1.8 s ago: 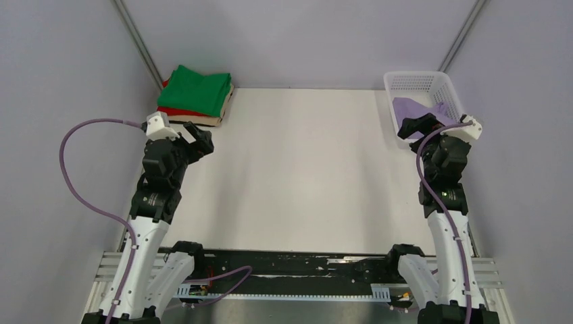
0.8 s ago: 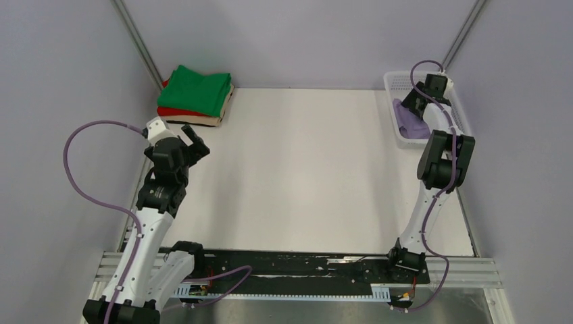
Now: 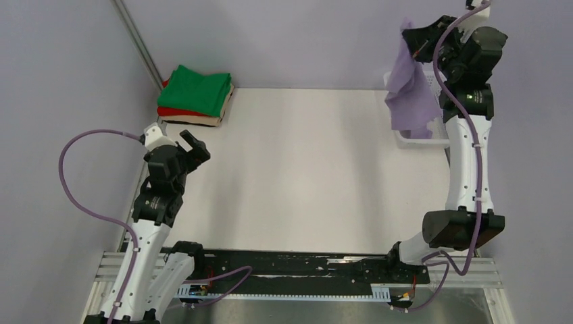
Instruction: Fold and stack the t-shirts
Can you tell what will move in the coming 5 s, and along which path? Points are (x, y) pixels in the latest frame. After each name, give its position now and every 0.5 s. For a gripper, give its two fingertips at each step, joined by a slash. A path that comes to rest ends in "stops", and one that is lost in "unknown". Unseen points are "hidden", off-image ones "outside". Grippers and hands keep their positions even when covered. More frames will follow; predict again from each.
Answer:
purple t-shirt: (413, 91) (313, 125) (304, 158) (298, 184) (298, 184) (302, 184) (298, 180) (296, 177) (295, 174) (272, 130) (277, 150)
robot's left gripper: (179, 157)/(202, 143) (179, 163)/(201, 147) (178, 164)/(201, 148) (207, 181)/(229, 169) (222, 201)/(242, 189) (233, 186)/(242, 181) (227, 164)/(227, 164) (229, 155)/(229, 155) (230, 153)/(230, 153) (210, 100)/(210, 100) (161, 82)/(161, 82)
robot's right gripper: (406, 32)/(407, 32) (310, 50)/(311, 49) (305, 77)/(306, 77) (368, 139)/(395, 149) (365, 143)/(391, 152) (334, 138)/(356, 133) (357, 138)/(381, 140) (329, 134)/(347, 128) (329, 148)/(330, 148) (342, 110)/(343, 109) (362, 126)/(363, 125)

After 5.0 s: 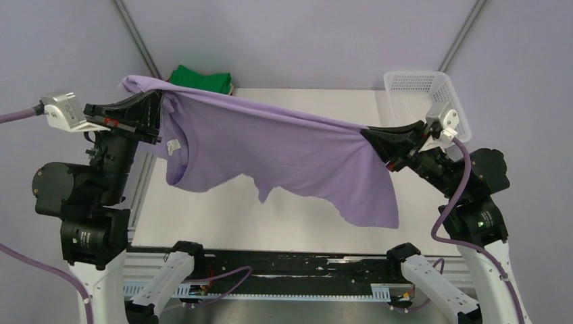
purple t-shirt: (278, 152) (266, 176) (262, 179) (262, 179) (272, 169) (280, 160) stops
robot's left gripper: (161, 81)/(161, 81) (212, 105)/(215, 104) (218, 120)/(239, 111) (238, 170)/(259, 163) (250, 175)/(269, 166) (262, 149)/(280, 142) (227, 173)/(251, 166) (237, 207)/(260, 203) (239, 209)/(258, 207) (249, 211)/(252, 211) (232, 207)/(232, 207)
robot's right gripper: (362, 127)/(363, 126) (338, 142)/(341, 141) (328, 137)/(353, 138) (318, 170)/(340, 172) (329, 164)/(350, 174) (350, 152)/(368, 166) (375, 143)/(396, 158) (379, 155)/(400, 170) (378, 156)/(399, 171) (380, 157)/(401, 173) (383, 169)/(403, 186)

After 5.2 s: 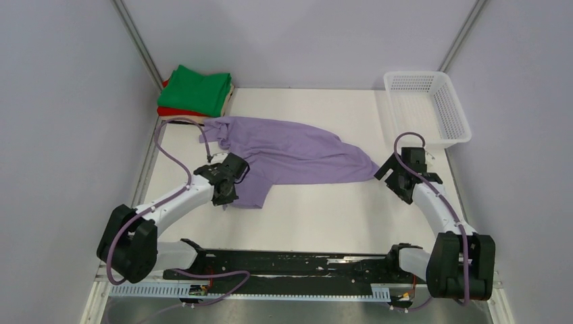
purple t-shirt: (280, 157) (280, 157) (281, 153) (283, 145) (286, 137) (269, 175) (298, 193) (301, 189) (300, 187) stops
robot's left gripper: (225, 201)/(225, 201) (229, 198)/(229, 198) (229, 195)/(229, 195) (217, 157)/(217, 157) (171, 94)/(171, 94) (75, 81)/(75, 81) (170, 61)/(170, 61) (240, 101)/(240, 101) (245, 100)/(245, 100) (245, 97)/(245, 97) (244, 101)/(265, 99)
robot's right gripper: (379, 177)/(399, 194) (376, 172)/(391, 185) (378, 171)/(381, 174) (384, 148)/(385, 148) (419, 111)/(420, 111) (476, 131)/(477, 131) (449, 122)/(450, 122) (396, 140)/(397, 140) (389, 128)/(389, 128) (383, 117)/(385, 119) (361, 102)/(380, 115)

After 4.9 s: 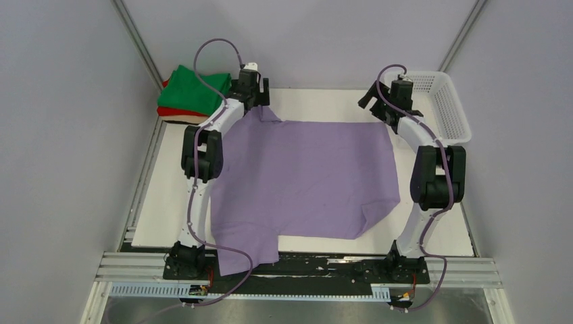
robot's left gripper: (244, 100)/(265, 99) (255, 111)/(274, 105) (261, 120)/(274, 114) (266, 118)/(271, 116) (267, 117)/(271, 115) (275, 106)/(275, 106) (274, 99)/(291, 91) (252, 136)/(273, 130) (242, 159)/(262, 151) (238, 158)/(257, 149) (233, 160)/(253, 151)
robot's right gripper: (361, 102)/(380, 115) (345, 127)/(363, 138) (342, 136)/(360, 148) (342, 138)/(360, 150) (342, 137)/(360, 149) (342, 137)/(360, 148) (344, 140)/(363, 152) (338, 169)/(360, 180) (345, 205)/(369, 219) (375, 221)/(397, 240) (385, 203)/(406, 224)

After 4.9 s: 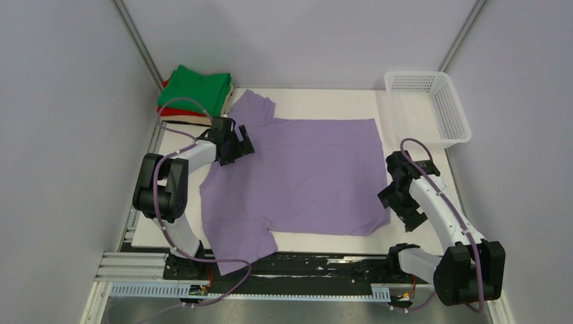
purple t-shirt: (287, 179) (289, 179) (289, 178) (289, 171) (292, 164) stops
robot's left gripper: (233, 160)/(253, 151) (234, 160)/(253, 151) (236, 155)/(255, 146) (241, 142)/(260, 133) (243, 135)/(262, 127) (227, 164)/(251, 158) (217, 230)/(240, 219) (218, 239)/(240, 229) (224, 235)/(243, 228) (232, 235)/(235, 233) (239, 234)/(239, 234)
robot's right gripper: (387, 208)/(408, 229) (337, 178)/(357, 194) (342, 144)/(363, 156) (348, 131)/(368, 143) (350, 120)/(369, 132) (352, 132)/(375, 145) (361, 153)/(384, 166) (366, 153)/(388, 168) (370, 155)/(392, 171) (383, 164)/(402, 184) (376, 198)/(391, 220)

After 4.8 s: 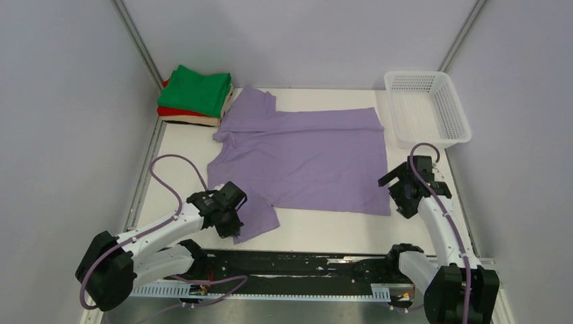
purple t-shirt: (293, 163) (293, 164) (294, 166) (296, 166) (296, 161) (295, 154) (295, 149) (295, 146) (295, 146) (295, 147) (296, 167)
robot's left gripper: (238, 233)/(238, 233) (238, 235)/(238, 235) (238, 241)/(238, 241) (244, 237)/(244, 237) (253, 201)/(253, 201) (253, 170)/(253, 170) (243, 149)/(243, 149) (241, 136)/(244, 134) (226, 123)/(244, 110) (248, 162)/(265, 150) (245, 191)/(264, 180)
robot's right gripper: (381, 185)/(397, 208) (376, 204)/(382, 214) (381, 204)/(381, 205) (378, 208)/(379, 208) (377, 194)/(377, 195) (378, 172)/(378, 173) (379, 165)/(380, 165) (379, 154)/(380, 155) (365, 139)/(383, 156) (337, 155)/(357, 167) (344, 184)/(365, 198)

